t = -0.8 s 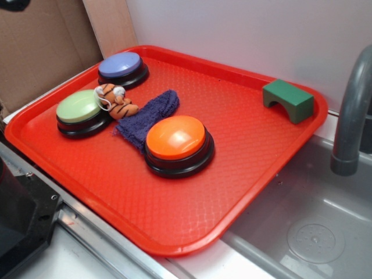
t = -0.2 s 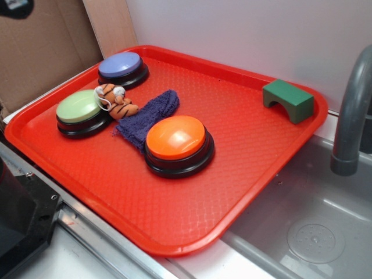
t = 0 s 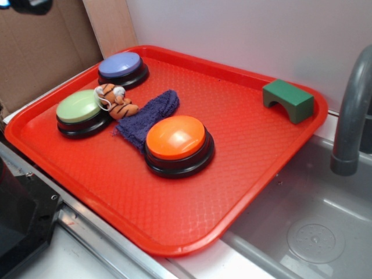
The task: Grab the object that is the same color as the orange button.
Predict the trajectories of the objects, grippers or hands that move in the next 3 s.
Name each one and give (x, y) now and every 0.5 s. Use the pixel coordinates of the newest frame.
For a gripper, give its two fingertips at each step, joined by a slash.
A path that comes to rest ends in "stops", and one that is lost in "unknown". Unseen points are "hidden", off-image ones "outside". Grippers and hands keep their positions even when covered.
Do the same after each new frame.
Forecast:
orange plush tiger: (116, 102) (116, 102) (116, 102) (116, 102) (116, 90) (116, 76) (116, 61)
robot's right gripper: (11, 11)/(43, 15) (66, 30)/(92, 35) (102, 57)/(111, 68) (117, 82)/(120, 95) (124, 104)/(124, 118) (126, 111)/(126, 120) (124, 86)/(131, 91)

